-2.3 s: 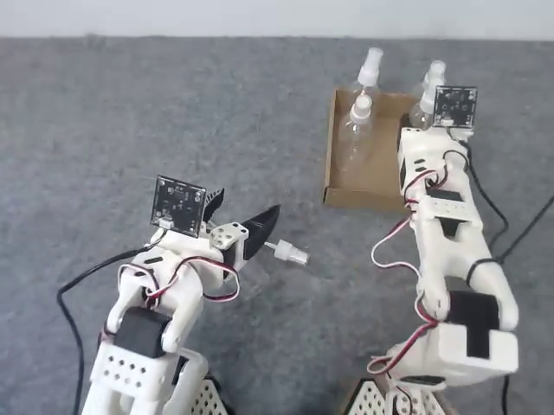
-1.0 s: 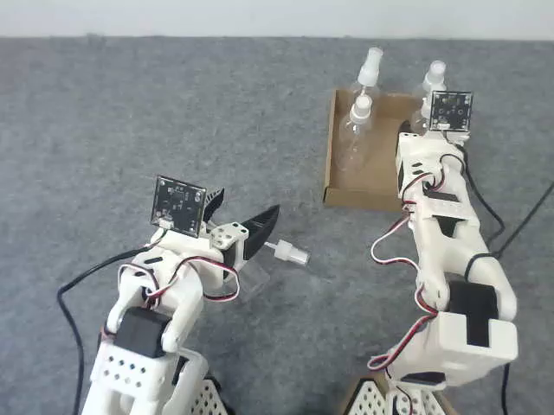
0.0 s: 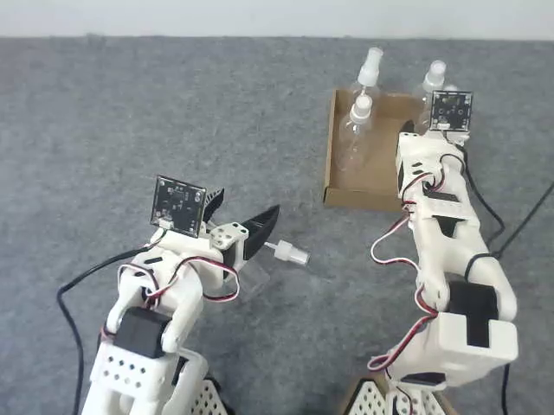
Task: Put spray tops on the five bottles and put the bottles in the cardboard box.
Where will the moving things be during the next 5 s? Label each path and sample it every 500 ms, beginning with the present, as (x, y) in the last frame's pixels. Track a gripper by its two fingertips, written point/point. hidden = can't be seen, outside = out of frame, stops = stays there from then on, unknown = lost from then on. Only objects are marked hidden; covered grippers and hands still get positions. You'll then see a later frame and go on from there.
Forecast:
clear plastic bottle: (235, 264) (235, 264) (235, 264) (235, 264) (235, 264) (235, 264) (235, 264) (235, 264) (235, 263) (235, 262) (263, 254)
left gripper: (223, 188)/(280, 205) (223, 188)/(280, 205) (223, 188)/(280, 205) (223, 188)/(280, 205) (218, 188)/(273, 202) (179, 188)/(218, 191) (116, 195)/(130, 187) (84, 205)/(96, 200) (107, 216)/(122, 210) (131, 226)/(147, 220) (148, 232)/(167, 227)
right gripper: (410, 120)/(447, 123) (408, 119)/(449, 124) (408, 122)/(468, 129) (409, 121)/(473, 127) (402, 107)/(475, 105) (322, 164)/(384, 144) (221, 239)/(271, 204) (201, 264)/(250, 228) (204, 265)/(247, 232) (208, 266)/(244, 236) (238, 259)/(270, 232)

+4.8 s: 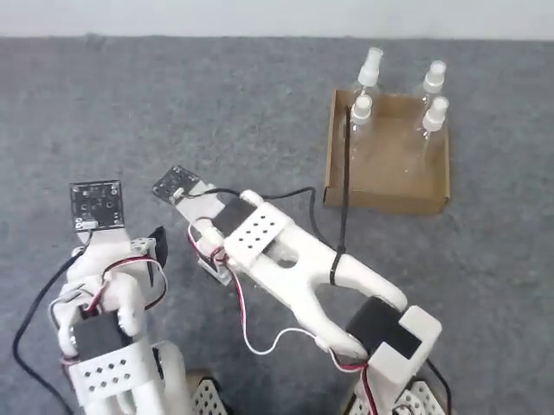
clear plastic bottle: (235, 262) (304, 243) (373, 224) hidden hidden hidden hidden hidden hidden hidden hidden
left gripper: (145, 233)/(163, 227) (154, 232)/(174, 228) (163, 232)/(186, 229) (212, 235)/(231, 249) (281, 238)/(292, 271) (284, 238)/(307, 260) (290, 245)/(317, 268) (288, 243)/(315, 265) (287, 243)/(315, 265) (287, 242)/(312, 267) (286, 233)/(306, 257)
right gripper: (210, 266)/(241, 239) (281, 248)/(312, 222) (351, 230)/(383, 205) (433, 248)/(466, 223) (502, 284)/(537, 259) (489, 294)/(524, 269) (490, 296)/(525, 271) (481, 298)/(518, 276) (480, 298)/(517, 277) (480, 298)/(517, 277) (494, 296)/(530, 272)

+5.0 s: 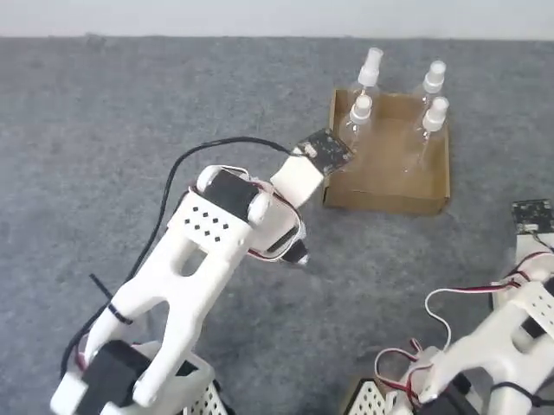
white spray top with tube: (277, 246) (277, 246) (277, 246) (277, 246) (280, 239) (278, 230) (275, 227) (275, 226) (276, 225) (255, 199) (230, 216)
left gripper: (286, 233)/(306, 257) (286, 235)/(300, 261) (286, 236)/(294, 265) (289, 238)/(293, 267) (293, 227)/(298, 251) (281, 204)/(295, 222) (271, 192)/(291, 207) (278, 200)/(294, 215) (285, 207)/(298, 223) (266, 176)/(280, 185) (240, 189)/(258, 197)
right gripper: (494, 296)/(530, 272) (496, 277)/(533, 257) (498, 259)/(536, 241) (499, 252)/(537, 235) stops

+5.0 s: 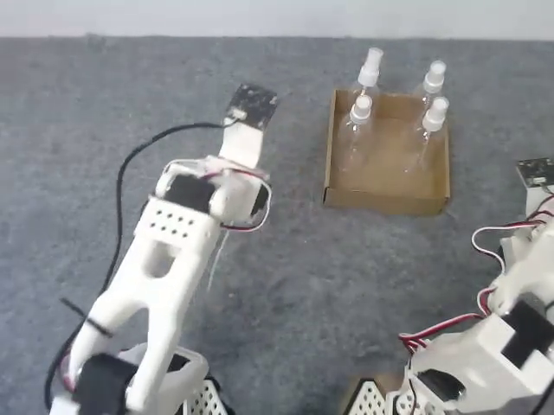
clear plastic bottle: hidden (525, 264) (525, 264) (525, 264) (525, 264) hidden hidden hidden hidden hidden (279, 244)
white spray top with tube: (230, 216) (229, 224) (229, 228) (229, 229) (229, 230) (229, 232) (225, 226) (216, 210) (196, 194) (177, 168) (158, 125)
left gripper: (240, 189)/(258, 197) (231, 196)/(250, 202) (227, 200)/(246, 205) (227, 202)/(246, 206) (227, 203)/(246, 208) (227, 205)/(246, 209) (223, 198)/(242, 201) (213, 180)/(232, 182) (189, 161)/(210, 160) (164, 133)/(188, 130) (138, 96)/(166, 89)
right gripper: (499, 252)/(537, 235) (492, 236)/(540, 220) (490, 228)/(542, 212) (490, 226)/(543, 211) (500, 230)/(547, 214) (512, 238)/(549, 220) (483, 238)/(519, 218) (422, 233)/(459, 212) (353, 241)/(387, 219) (314, 244)/(347, 220) (252, 250)/(287, 218)

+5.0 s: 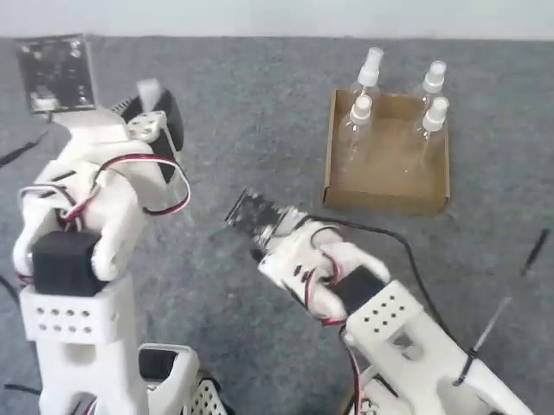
clear plastic bottle: (279, 244) (266, 238) (259, 235) (257, 235) (252, 229) (250, 230) (252, 232) (253, 234) (255, 236) (290, 201) (290, 157)
white spray top with tube: (158, 125) (163, 113) (176, 117) (198, 141) (213, 161) (216, 184) (222, 194) (228, 204) (233, 212) (279, 163) (282, 113)
left gripper: (138, 96)/(166, 89) (140, 84)/(167, 75) (152, 86)/(179, 78) (180, 110)/(205, 104) (195, 131)/(220, 127) (194, 156)/(221, 153) (192, 155)/(219, 154) (189, 154)/(216, 155) (186, 157)/(213, 159) (188, 169)/(215, 170) (216, 183)/(260, 194)
right gripper: (252, 250)/(287, 218) (237, 243)/(271, 212) (228, 240)/(262, 210) (226, 239)/(260, 208) (221, 231)/(249, 200) (220, 232)/(247, 199) (222, 232)/(249, 201) (223, 233)/(250, 202) (225, 235)/(252, 204) (264, 191)/(300, 170) (265, 147)/(306, 130)

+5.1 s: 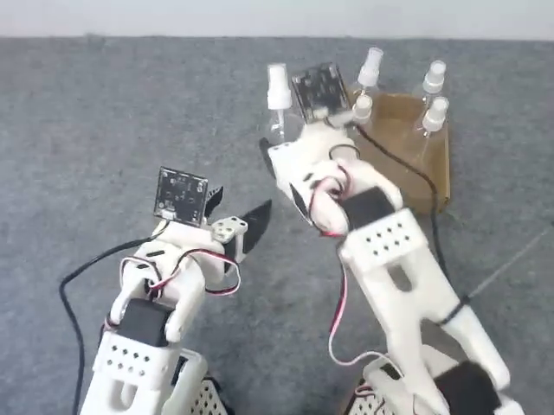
clear plastic bottle: (287, 149) (264, 175) (306, 179) (391, 156) (390, 149) (386, 163) (386, 165) (386, 166) (386, 167) hidden hidden
white spray top with tube: (280, 104) (250, 127) (299, 141) (399, 126) (399, 122) (395, 136) hidden hidden hidden hidden hidden
left gripper: (222, 186)/(271, 200) (225, 190)/(288, 218) (222, 190)/(289, 210) (223, 189)/(251, 195) (224, 188)/(230, 188) stops
right gripper: (262, 138)/(305, 122) (235, 164)/(279, 144) (274, 162)/(320, 144) (373, 135)/(416, 131) (374, 126)/(414, 125) (369, 145)/(406, 144) (369, 147)/(406, 145) stops

